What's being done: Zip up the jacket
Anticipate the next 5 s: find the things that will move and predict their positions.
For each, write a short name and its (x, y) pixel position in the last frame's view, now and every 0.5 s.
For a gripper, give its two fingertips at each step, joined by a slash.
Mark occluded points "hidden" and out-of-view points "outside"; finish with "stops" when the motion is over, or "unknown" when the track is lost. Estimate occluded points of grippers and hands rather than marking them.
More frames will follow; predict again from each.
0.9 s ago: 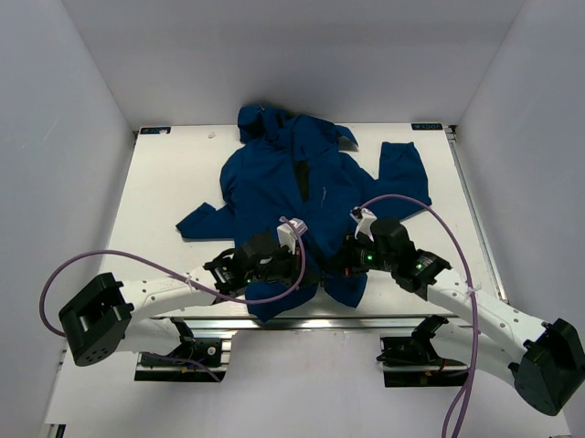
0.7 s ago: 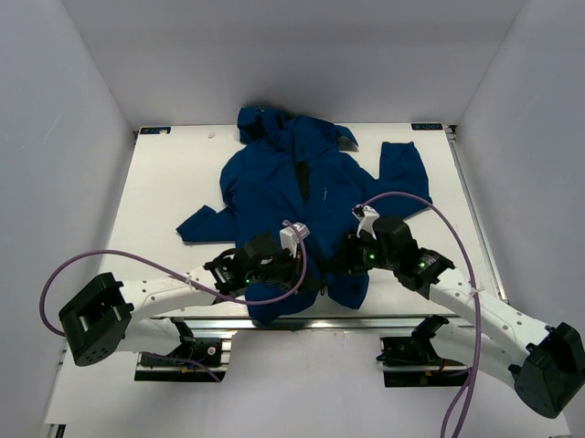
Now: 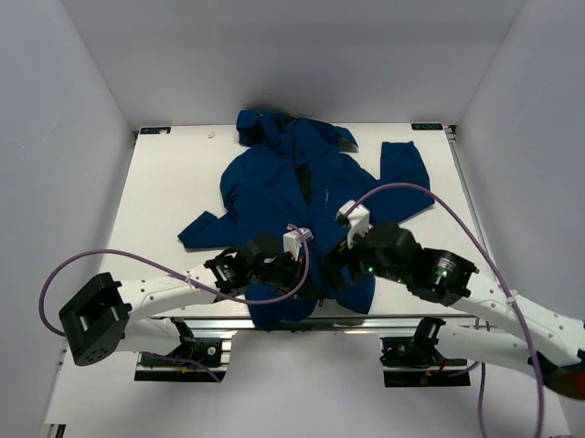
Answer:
dark blue hooded jacket: (305, 215) (306, 217) (306, 218) (306, 218) (306, 218) (306, 218) (306, 218) (306, 218) (307, 220) (309, 222) (308, 228)
robot's left gripper: (320, 295)/(320, 295) (320, 296)/(320, 296) (319, 298)/(319, 298) (318, 299)/(318, 299) (318, 300)/(318, 300) (315, 300)/(315, 300) (317, 292)/(317, 292) (311, 293)/(311, 293) (293, 307)/(293, 307) (278, 311)/(278, 311) (267, 331)/(269, 331)
robot's right gripper: (318, 273)/(339, 254) (322, 325)/(331, 291) (320, 322)/(323, 296) (314, 308)/(315, 302) (315, 300)/(315, 300) (315, 302)/(315, 302) (321, 283)/(321, 283) (322, 254)/(322, 254) (329, 197)/(329, 197) (327, 116)/(327, 116) (357, 96)/(357, 96)

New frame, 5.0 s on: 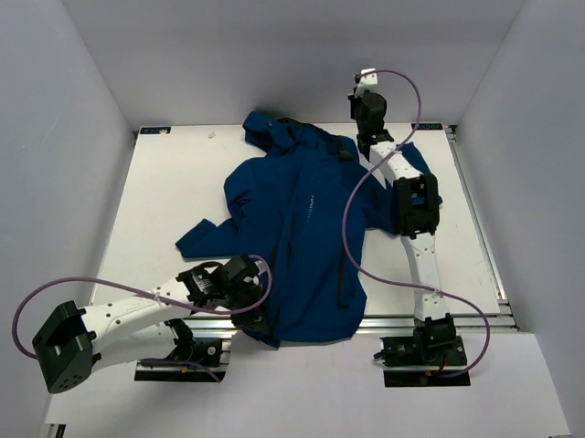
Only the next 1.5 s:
robot's left gripper: (268, 331)/(269, 331) (263, 273)/(294, 271) (169, 185)/(193, 166) (136, 203)/(159, 180)
robot's right gripper: (358, 97)/(358, 97) (345, 95)/(356, 93) (367, 161)/(394, 166) (383, 204)/(411, 211)

